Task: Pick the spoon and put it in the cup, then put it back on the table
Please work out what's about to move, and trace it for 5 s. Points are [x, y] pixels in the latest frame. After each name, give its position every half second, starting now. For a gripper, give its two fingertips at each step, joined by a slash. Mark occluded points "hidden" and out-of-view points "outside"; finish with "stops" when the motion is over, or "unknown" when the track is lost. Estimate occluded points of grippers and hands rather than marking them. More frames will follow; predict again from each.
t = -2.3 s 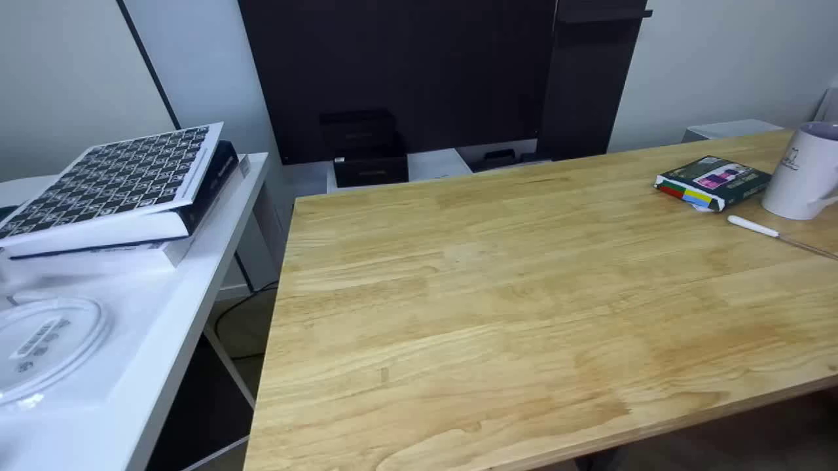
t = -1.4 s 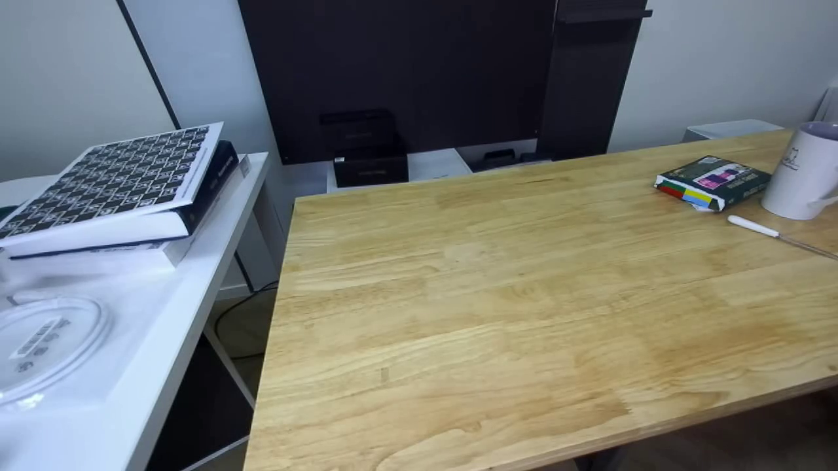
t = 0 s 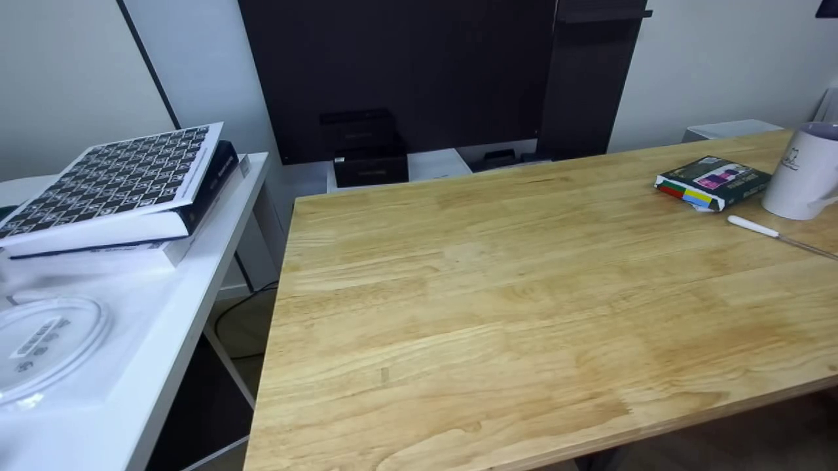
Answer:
gripper: [835, 11]/[829, 16] [834, 15]/[827, 20] [813, 62]/[802, 73] [791, 112]/[778, 131] [784, 147]/[770, 167] [783, 160]/[769, 179] [777, 158]/[763, 178] [757, 167]/[741, 188] [745, 182]/[726, 202] [735, 195]/[714, 216] [748, 204]/[724, 223]

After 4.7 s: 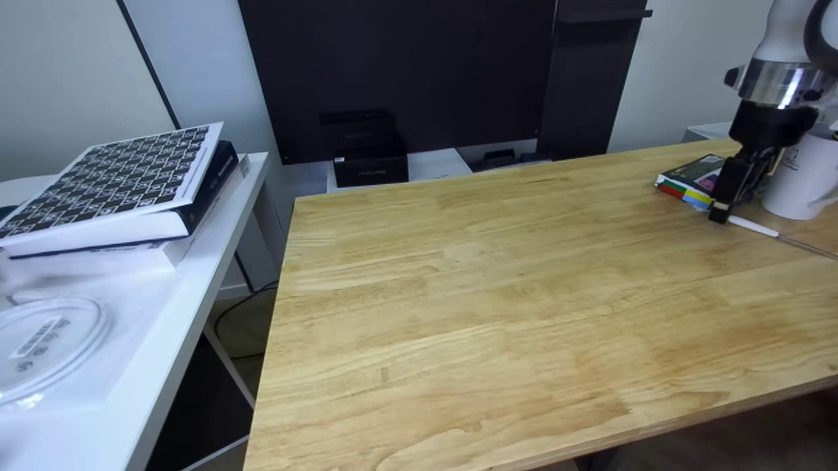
white-handled metal spoon: [790, 239] [790, 239] [790, 239] [790, 239] [791, 238] [796, 235] [799, 232] [795, 227] [782, 213] [762, 183] [765, 102]
gripper: [741, 201]/[718, 221] [749, 204]/[724, 224] [750, 207]/[725, 227] [744, 207]/[722, 227] [736, 214]/[725, 224] [742, 214]/[738, 218] [750, 213]/[745, 217] [743, 210]/[738, 213] [723, 194]/[718, 197] [690, 161]/[685, 164] [704, 81]/[699, 84]

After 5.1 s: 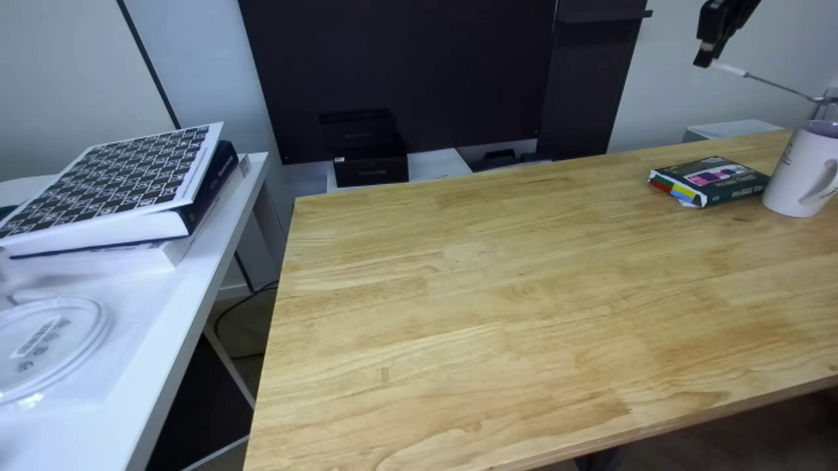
white-handled metal spoon: [766, 81] [783, 56] [798, 34] [802, 37] [806, 39] [807, 41] [812, 43] [821, 44] [825, 56] [816, 69] [798, 68]
gripper: [705, 60]/[700, 63] [713, 4]/[707, 8] outside outside outside outside outside outside [802, 17]/[793, 20] [793, 37]/[784, 40] [770, 29]/[762, 31]

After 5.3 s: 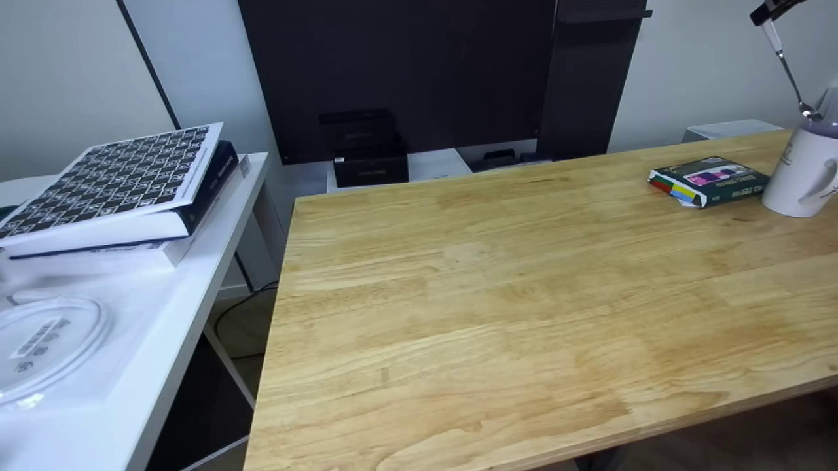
white-handled metal spoon: [788, 68] [795, 69] [800, 79] [802, 93] [804, 107] [805, 121] [808, 130] [812, 136] [816, 143] stops
gripper: [764, 16]/[756, 18] [772, 17]/[764, 19] [776, 31]/[768, 33] [778, 49]/[771, 52] [783, 60]/[775, 62] [786, 71]/[778, 74] [792, 83]/[771, 90] [807, 71]/[765, 88] outside/[801, 72] outside outside

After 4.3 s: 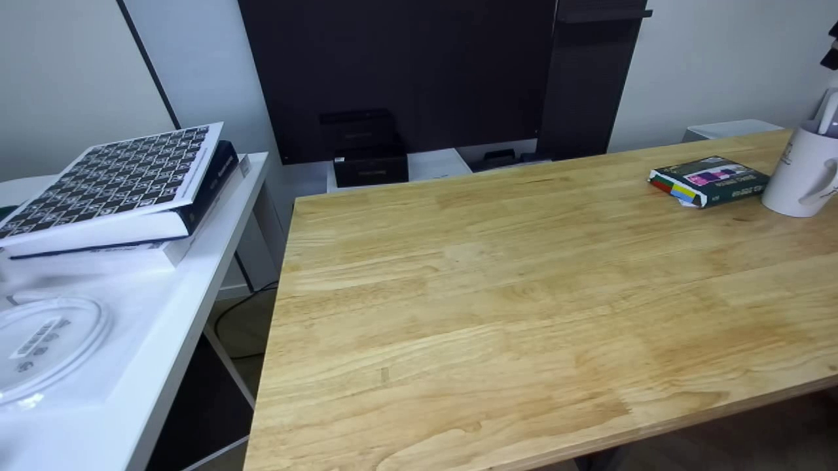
gripper: outside/[831, 64] outside outside outside outside outside/[809, 75] outside/[798, 89] outside/[797, 92] outside/[790, 98] [823, 120]/[795, 115] [810, 120]/[808, 119]

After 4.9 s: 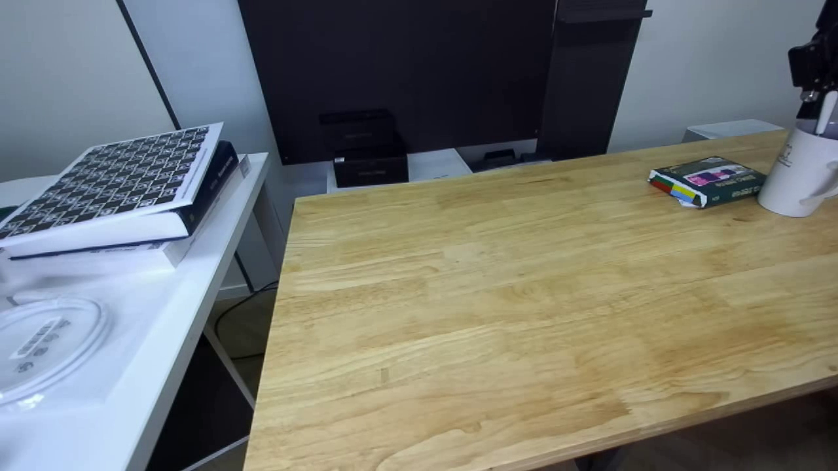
gripper: [812, 120]/[807, 119] [808, 106]/[802, 106] [825, 96]/[792, 93] outside/[808, 91] outside/[825, 100] outside/[829, 104] outside/[808, 97] [831, 110]/[806, 110] [823, 114]/[815, 114] [837, 111]/[804, 112] [828, 111]/[801, 112]

